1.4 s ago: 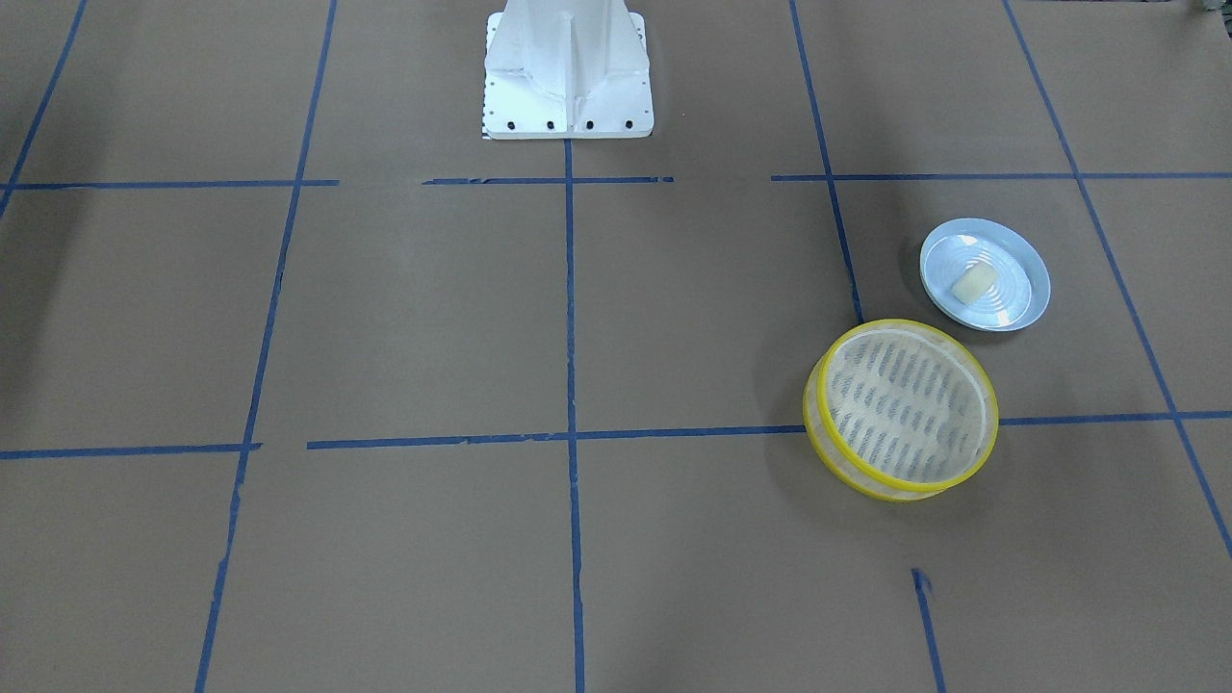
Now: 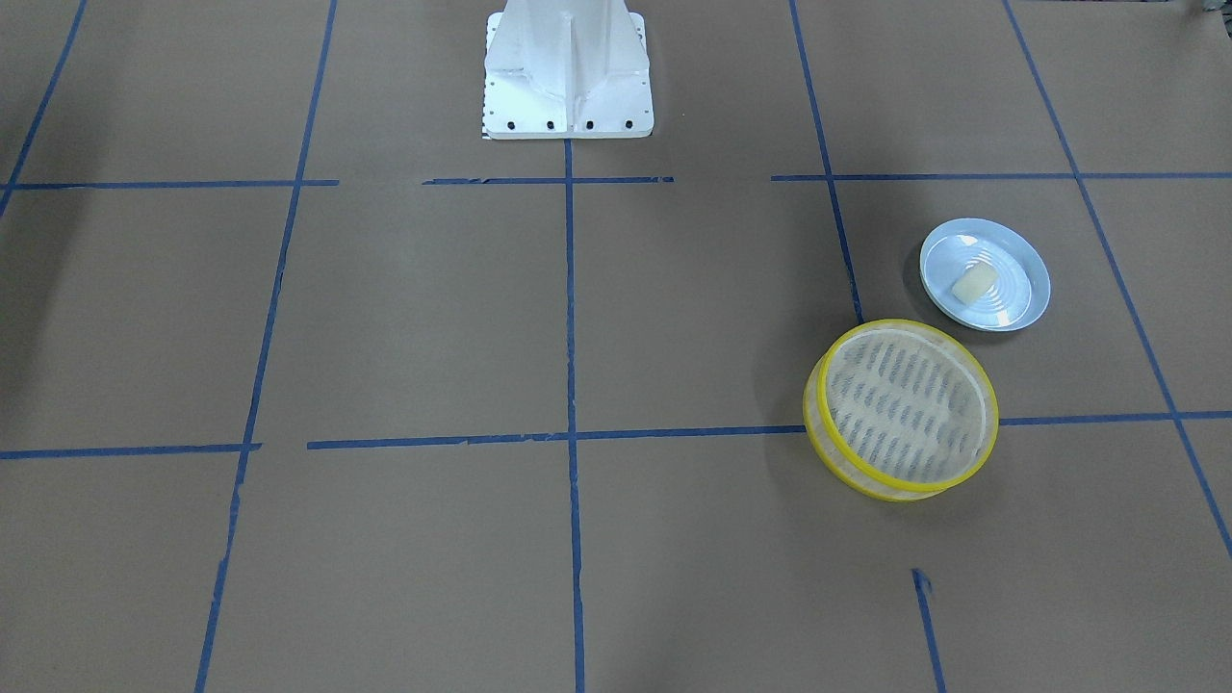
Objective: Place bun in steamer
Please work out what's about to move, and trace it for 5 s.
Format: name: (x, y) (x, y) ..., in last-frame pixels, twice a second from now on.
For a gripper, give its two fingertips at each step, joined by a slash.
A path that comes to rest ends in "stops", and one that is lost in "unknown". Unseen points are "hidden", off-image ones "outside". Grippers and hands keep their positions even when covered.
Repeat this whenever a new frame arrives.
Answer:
small white bun: (974, 283) (974, 283) (974, 283) (974, 283) (974, 283) (975, 283) (988, 279) (1000, 275) (1010, 280) (1008, 324) (972, 363)
robot's left gripper: outside (1227, 232)/(1150, 228) (1099, 222)/(1035, 219) (1026, 261)/(968, 262) (1007, 272)/(950, 273) (1001, 280)/(945, 281) (980, 284)/(955, 285) (974, 281)/(964, 281) (1021, 267)/(1009, 267) (1047, 301)/(1032, 302) (952, 365)/(937, 365)

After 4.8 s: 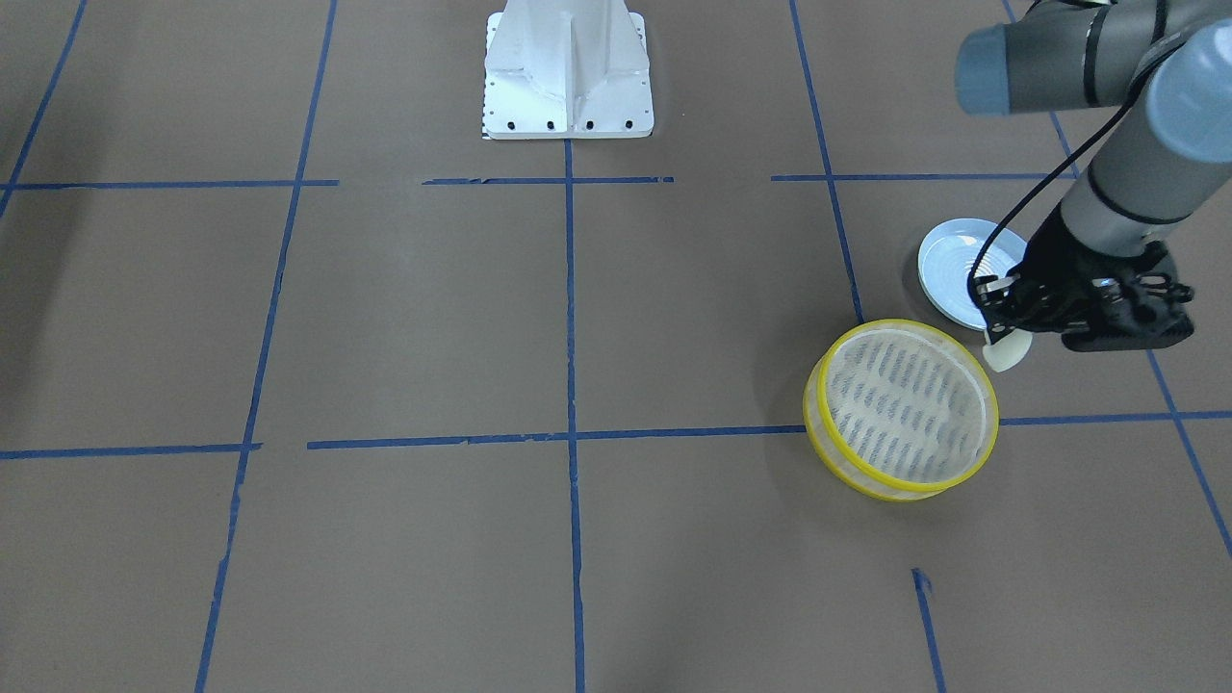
small white bun: (1007, 348) (930, 380) (895, 395) stops
robot's left gripper: (1004, 340)/(989, 341) (918, 388)/(904, 387) (909, 394)/(890, 393) (929, 392)/(867, 389) (1007, 370)/(926, 363) outside/(1152, 299) outside outside outside stops

